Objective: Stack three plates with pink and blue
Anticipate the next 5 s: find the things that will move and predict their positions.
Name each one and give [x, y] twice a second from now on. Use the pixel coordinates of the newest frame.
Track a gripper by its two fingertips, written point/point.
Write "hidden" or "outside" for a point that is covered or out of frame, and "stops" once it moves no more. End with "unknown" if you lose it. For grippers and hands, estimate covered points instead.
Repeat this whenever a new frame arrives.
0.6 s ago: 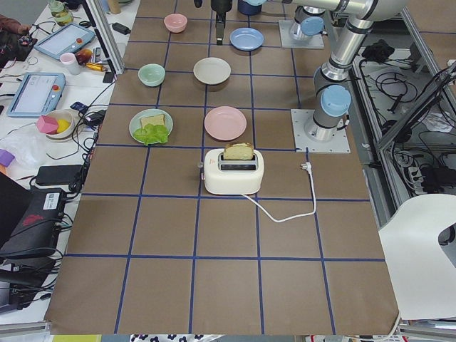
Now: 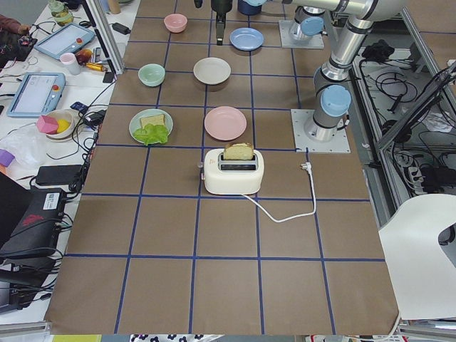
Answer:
pink plate: [225, 123] [225, 123] [225, 123] [225, 123] [225, 123] [225, 123] [225, 123] [223, 124] [219, 125] [213, 122] [207, 113]
black robot gripper: [219, 45]/[219, 41] [222, 55]/[222, 52] [224, 66]/[224, 62] [223, 80]/[223, 76] [224, 90]/[224, 86] [221, 98]/[221, 94] [219, 105]/[219, 101] [218, 109]/[218, 106] [216, 111]/[216, 108] [213, 107]/[213, 105] [208, 98]/[208, 96]

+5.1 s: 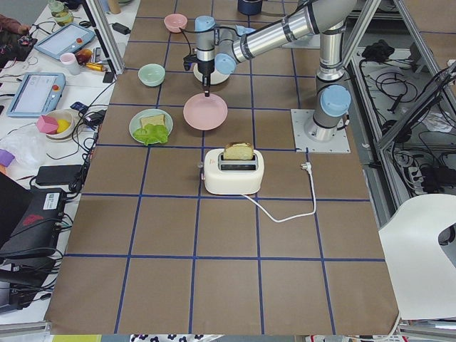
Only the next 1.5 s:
pink plate: [205, 111] [200, 92] [195, 73] [197, 60]
black robot gripper: [207, 96]/[207, 94] [203, 77]/[203, 75] [201, 59]/[201, 57] [206, 48]/[206, 46]

